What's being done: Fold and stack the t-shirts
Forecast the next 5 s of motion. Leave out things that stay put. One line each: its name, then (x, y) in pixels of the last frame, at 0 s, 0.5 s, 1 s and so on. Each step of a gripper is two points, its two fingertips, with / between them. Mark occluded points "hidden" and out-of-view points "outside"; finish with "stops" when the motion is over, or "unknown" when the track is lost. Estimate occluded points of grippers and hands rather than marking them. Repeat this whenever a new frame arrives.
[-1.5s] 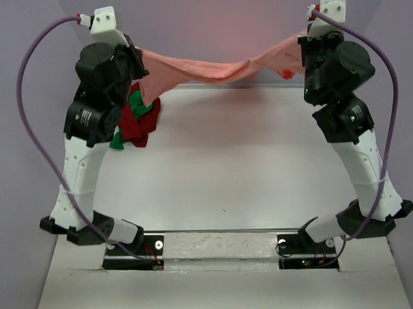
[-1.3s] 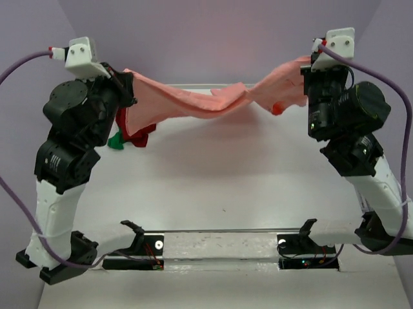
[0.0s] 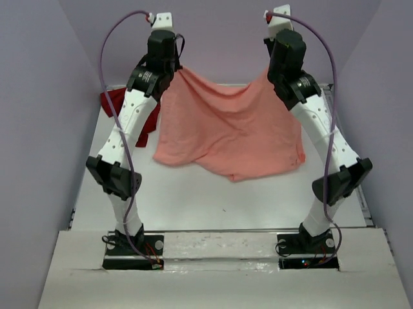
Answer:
pink t-shirt: (230, 129) (230, 135) (230, 141) (243, 126) (215, 78) (239, 75) (231, 104) (224, 105) (222, 63) (229, 95) (236, 113)
robot's left gripper: (168, 55)/(168, 55) (163, 25)/(163, 25) (130, 47)/(130, 47) (141, 25)/(141, 25) (118, 24)/(118, 24) (138, 37)/(138, 37) (113, 19)/(113, 19) (135, 39)/(135, 39) (126, 26)/(126, 26) (112, 29)/(112, 29) (134, 16)/(134, 16)
robot's right gripper: (288, 41)/(288, 41) (295, 13)/(295, 13) (349, 19)/(349, 19) outside (326, 25)/(326, 25) (336, 13)/(336, 13) (358, 2)/(358, 2) (315, 13)/(315, 13) outside (354, 12)/(354, 12) outside

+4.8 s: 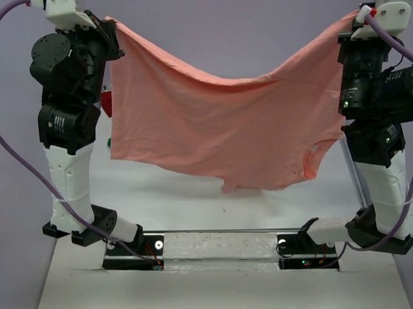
pink t-shirt: (232, 118) (242, 106) (253, 95) (263, 84) (230, 126) (231, 100) (233, 70) (226, 80) (219, 98) (245, 57) (207, 120)
robot's left gripper: (112, 20)/(112, 20) (150, 35)/(150, 35) (138, 30)/(138, 30) (67, 24)/(67, 24) (122, 18)/(122, 18) (163, 36)/(163, 36) (151, 28)/(151, 28) (137, 27)/(137, 27) (141, 40)/(141, 40) (142, 26)/(142, 26) (122, 20)/(122, 20)
robot's right gripper: (360, 6)/(360, 6) (308, 11)/(308, 11) (310, 11)/(310, 11) outside outside (296, 5)/(296, 5) (312, 5)/(312, 5) (317, 5)/(317, 5) (302, 18)/(302, 18) outside outside

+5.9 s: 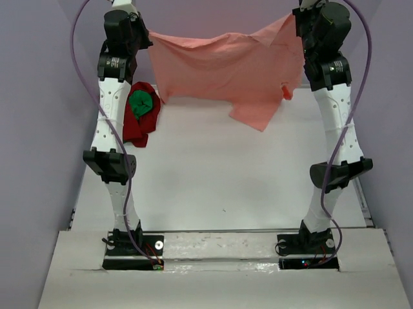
pink t-shirt: (234, 69) (231, 67) (231, 86) (232, 105) (216, 113) (200, 122) (213, 116) (226, 109) (236, 117) (227, 117) (221, 79)
robot's left gripper: (146, 31)/(146, 31) (129, 25)/(129, 25) (144, 13)/(144, 13) (155, 38)/(155, 38) outside (172, 104)/(172, 104) (154, 35)/(154, 35) (152, 55)/(152, 55) (115, 60)/(115, 60) (131, 20)/(131, 20) (126, 27)/(126, 27)
robot's right gripper: (307, 5)/(307, 5) (344, 1)/(344, 1) outside (295, 8)/(295, 8) outside (263, 88)/(263, 88) (298, 35)/(298, 35) (321, 32)/(321, 32) (371, 48)/(371, 48) outside (316, 5)/(316, 5)

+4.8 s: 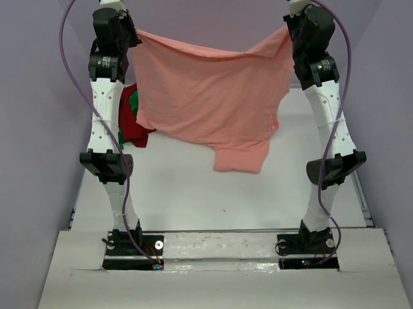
pink t-shirt: (217, 94) (228, 57) (235, 61) (241, 65) (248, 69) (241, 77) (234, 100) (232, 121) (231, 133) (229, 139) (228, 142)
robot's left gripper: (132, 28)/(132, 28) (121, 24)/(121, 24) (83, 32)/(83, 32) (146, 17)/(146, 17) (145, 35)/(145, 35) (150, 46)/(150, 46) (174, 104)/(174, 104) (157, 121)/(157, 121) (156, 136)/(156, 136) (161, 159)/(161, 159) (163, 175)/(163, 175)
robot's right gripper: (306, 13)/(306, 13) (334, 5)/(334, 5) (364, 11)/(364, 11) outside outside (323, 32)/(323, 32) (295, 85)/(295, 85) (298, 130)/(298, 130) (302, 150)/(302, 150) (306, 166)/(306, 166) (298, 174)/(298, 174)

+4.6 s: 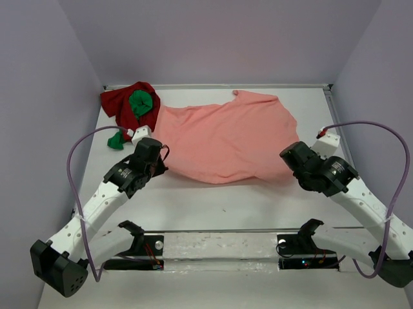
robot's left gripper: (161, 164)/(161, 164) (163, 177)/(163, 177) (162, 178)/(162, 178) (166, 178)/(166, 178) (153, 173)/(153, 173) (151, 168)/(151, 168) (151, 161)/(151, 161) (151, 159)/(151, 159) (151, 149)/(151, 149) (152, 147)/(152, 147) (154, 146)/(154, 146)
robot's right gripper: (305, 168)/(305, 168) (297, 174)/(297, 174) (300, 169)/(300, 169) (302, 164)/(302, 164) (310, 150)/(310, 150) (303, 137)/(303, 137) (296, 135)/(296, 135) (293, 135)/(293, 135) (298, 129)/(298, 129) (296, 128)/(296, 128) (294, 127)/(294, 127)

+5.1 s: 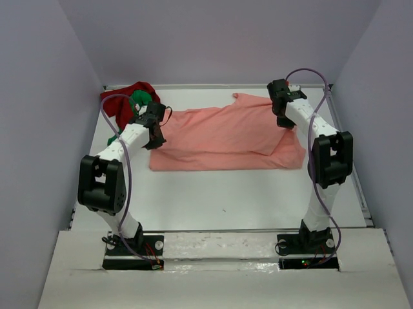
robot's left gripper: (155, 147)/(155, 147) (154, 148)/(154, 148) (152, 150)/(157, 149) (147, 150)/(161, 146) (147, 139)/(163, 135) stops
robot's right gripper: (293, 127)/(293, 127) (293, 128)/(293, 128) (291, 127)/(291, 127) (279, 117)/(296, 116) (273, 126)/(282, 127) (267, 147)/(274, 148) (265, 150)/(272, 150) (265, 146)/(270, 146) (264, 146)/(270, 147) (267, 150)/(267, 150) (267, 151)/(267, 151)

